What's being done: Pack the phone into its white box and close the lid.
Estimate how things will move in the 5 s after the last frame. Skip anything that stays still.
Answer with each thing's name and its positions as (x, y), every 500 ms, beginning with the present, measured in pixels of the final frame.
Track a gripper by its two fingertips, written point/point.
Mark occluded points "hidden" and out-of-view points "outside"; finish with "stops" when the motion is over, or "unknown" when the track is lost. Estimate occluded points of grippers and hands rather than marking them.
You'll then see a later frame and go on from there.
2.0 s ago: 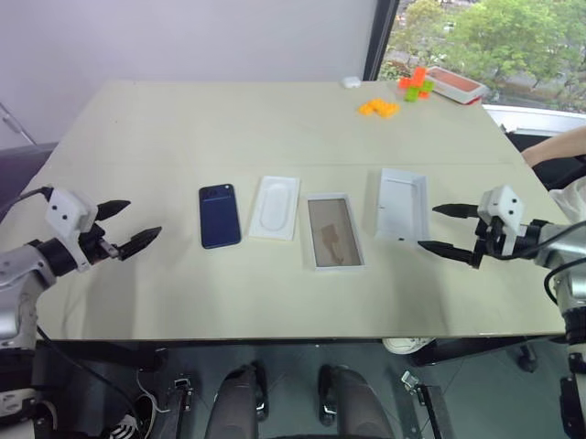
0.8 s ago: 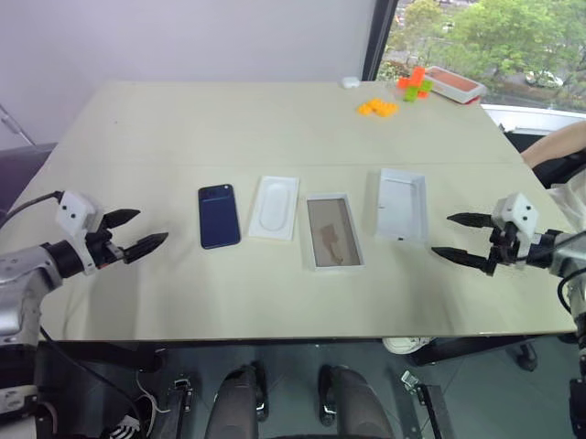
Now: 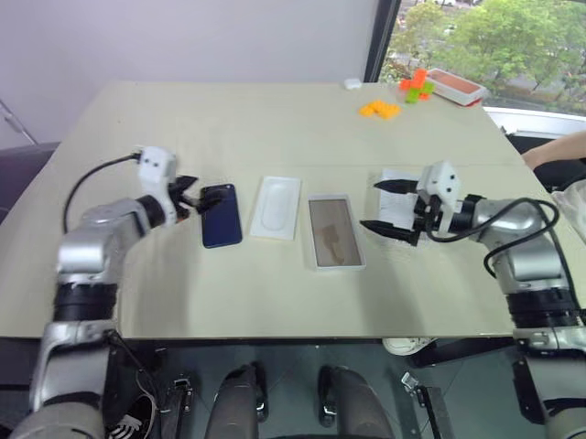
white moulded insert tray: (275, 208) (275, 208) (275, 208) (289, 213) (271, 189) (256, 186) (265, 190) (273, 194) (285, 200) (302, 217) (302, 229)
white box base with brown interior: (334, 232) (334, 232) (334, 232) (339, 232) (339, 232) (339, 232) (325, 234) (311, 235) (300, 236) stops
left gripper: (199, 178)/(225, 193) (262, 202)/(279, 198) (261, 207)/(285, 194) (275, 213)/(279, 209) (255, 192)/(259, 189) (240, 189)/(244, 187) (248, 193)/(253, 190) (257, 196)/(261, 193) (268, 202)/(273, 199) (286, 216)/(290, 213) (288, 229)/(297, 226)
right gripper: (374, 185)/(359, 221) (370, 192)/(356, 228) (371, 190)/(356, 227) (371, 188)/(355, 225) (358, 205)/(345, 239) (332, 252)/(331, 293) (321, 248)/(318, 286) (309, 244)/(306, 279) (305, 235)/(299, 264) (355, 220)/(349, 248) (360, 217)/(353, 244)

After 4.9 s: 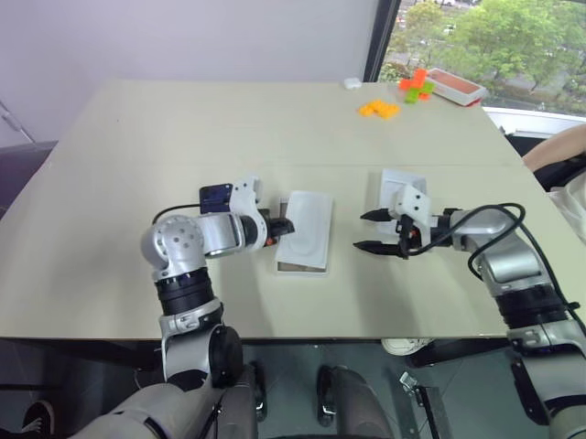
white moulded insert tray: (305, 230) (291, 228) (299, 232) (300, 233) (300, 233) (300, 233) (300, 233) (300, 233) (300, 233) (297, 233) (304, 232)
left gripper: (289, 230)/(295, 228) (281, 229)/(305, 218) (270, 194)/(291, 185) (220, 179)/(245, 190) (207, 173)/(232, 196) (203, 165)/(229, 190) (200, 173)/(226, 195) (188, 200)/(209, 203) (186, 214)/(206, 202) (194, 215)/(214, 201) (208, 218)/(227, 206)
right gripper: (360, 217)/(353, 244) (360, 216)/(353, 243) (351, 206)/(343, 233) (320, 202)/(317, 211) (301, 223)/(300, 226) (295, 239)/(293, 242) (299, 230)/(298, 234) (280, 210)/(278, 213) (257, 206)/(255, 210) (239, 222)/(238, 226) (249, 223)/(248, 227)

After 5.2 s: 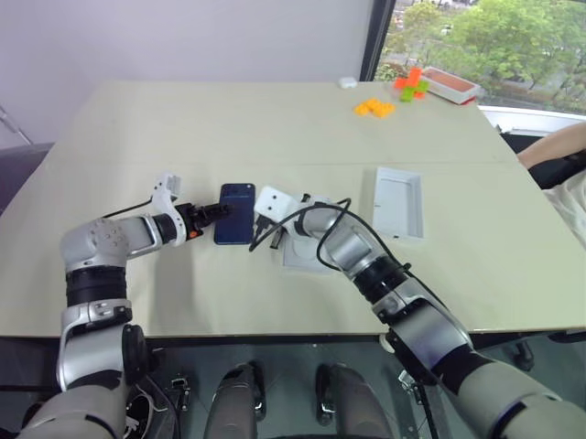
dark blue phone: (234, 214) (238, 214) (243, 215) (247, 215) (251, 215) (252, 215) (251, 215) (250, 215) (242, 217) stops
left gripper: (215, 219)/(233, 209) (220, 217)/(237, 203) (224, 219)/(238, 204) (228, 220)/(240, 204) (233, 221)/(243, 203) (233, 219)/(245, 201) (233, 219)/(250, 201) (232, 219)/(250, 201) (223, 220)/(241, 202) (219, 221)/(236, 203) (233, 222)/(247, 204)

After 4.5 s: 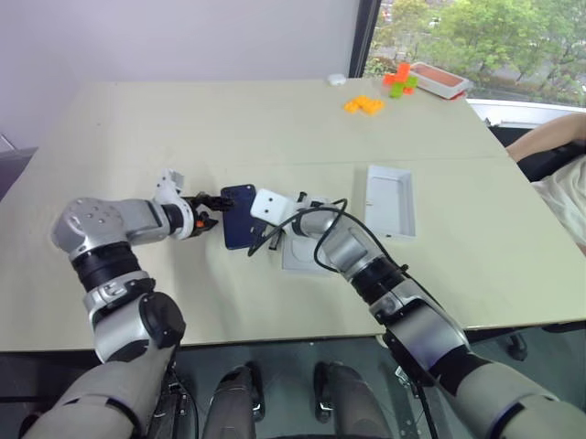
dark blue phone: (242, 217) (241, 216) (240, 216) (237, 218) (233, 221) (238, 219) (242, 216) (242, 215) (249, 211) (274, 217) (298, 224)
left gripper: (219, 221)/(236, 203) (233, 222)/(247, 204) (247, 222)/(257, 206) (241, 226)/(251, 211) (235, 230)/(245, 216) (235, 228)/(243, 219) (235, 227)/(240, 220) (237, 226)/(242, 219) (248, 221)/(253, 215) (273, 222)/(280, 216) (298, 223)/(306, 216)
right gripper: (254, 227)/(253, 230) (254, 228)/(253, 231) (255, 229)/(254, 232) (253, 229)/(252, 233) (253, 230)/(252, 233) (253, 230)/(252, 233) (253, 229)/(252, 233) (262, 221)/(260, 227) (297, 190)/(289, 210) (318, 195)/(308, 220) (338, 200)/(328, 230)

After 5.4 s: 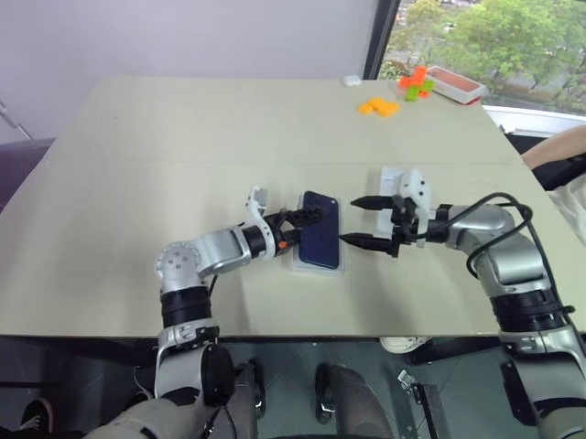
dark blue phone: (320, 230) (318, 233) (318, 233) (318, 233) (318, 233) (311, 235) (296, 241) (299, 241) (326, 244) (331, 247) (331, 247)
white moulded insert tray: (318, 233) (318, 233) (318, 233) (318, 233) (318, 233) (311, 236) (296, 241) (299, 242) (326, 245) (331, 248) (331, 248)
white box base with brown interior: (318, 235) (318, 235) (318, 235) (318, 235) (318, 235) (311, 237) (296, 243) (299, 244) (327, 246) (331, 249) (331, 249)
left gripper: (304, 234)/(323, 213) (284, 226)/(301, 210) (233, 198)/(249, 188) (253, 202)/(277, 219) (274, 218)/(288, 229) (277, 228)/(279, 231) (271, 234)/(273, 238) (273, 241)/(275, 243) (298, 245)/(300, 248) (303, 246)/(306, 249) (297, 238)/(301, 242)
right gripper: (350, 203)/(339, 237) (343, 204)/(333, 238) (349, 206)/(338, 238) (352, 220)/(350, 227) (346, 226)/(345, 232) (340, 231)/(338, 237) (321, 242)/(320, 249) (324, 241)/(322, 248) (348, 240)/(348, 246) (355, 244)/(355, 252) (359, 236)/(357, 244)

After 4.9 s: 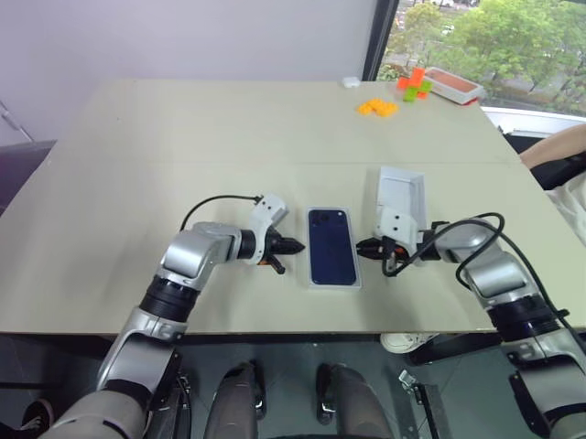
white box lid: (401, 204) (401, 204) (401, 204) (401, 204) (404, 201) (407, 204) (402, 212) (400, 215) (400, 215) (362, 176) (323, 137)
left gripper: (303, 245)/(306, 248) (272, 208)/(283, 216) (251, 184)/(270, 197) (250, 183)/(271, 197) (250, 182)/(272, 196) (251, 182)/(274, 195) (254, 183)/(276, 196) (256, 185)/(279, 197) (257, 187)/(281, 198) (250, 184)/(274, 195) (244, 182)/(267, 192)
right gripper: (355, 245)/(355, 252) (376, 201)/(365, 212) (386, 179)/(368, 185) (383, 193)/(362, 195) (384, 201)/(372, 204) (386, 204)/(379, 206) (381, 203)/(368, 205) (376, 210)/(363, 213) (375, 217)/(370, 219) (344, 179)/(338, 178) (313, 141)/(307, 138)

